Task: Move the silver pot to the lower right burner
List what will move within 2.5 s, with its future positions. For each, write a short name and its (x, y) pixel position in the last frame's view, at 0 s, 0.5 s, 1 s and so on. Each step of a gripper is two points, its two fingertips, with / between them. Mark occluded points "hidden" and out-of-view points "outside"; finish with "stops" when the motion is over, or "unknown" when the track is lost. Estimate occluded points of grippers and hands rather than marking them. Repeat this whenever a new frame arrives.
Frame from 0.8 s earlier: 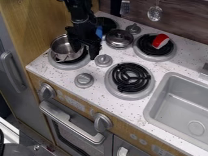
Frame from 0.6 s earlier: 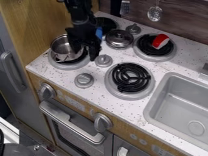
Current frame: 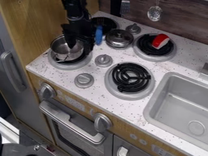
silver pot: (67, 48) (69, 49) (81, 51) (94, 54) (110, 63) (126, 71)
black robot gripper: (71, 48)/(87, 56) (72, 54)/(86, 60) (88, 58)/(95, 61) (104, 63)/(106, 65) (121, 73)/(124, 75) (138, 83)/(141, 85)

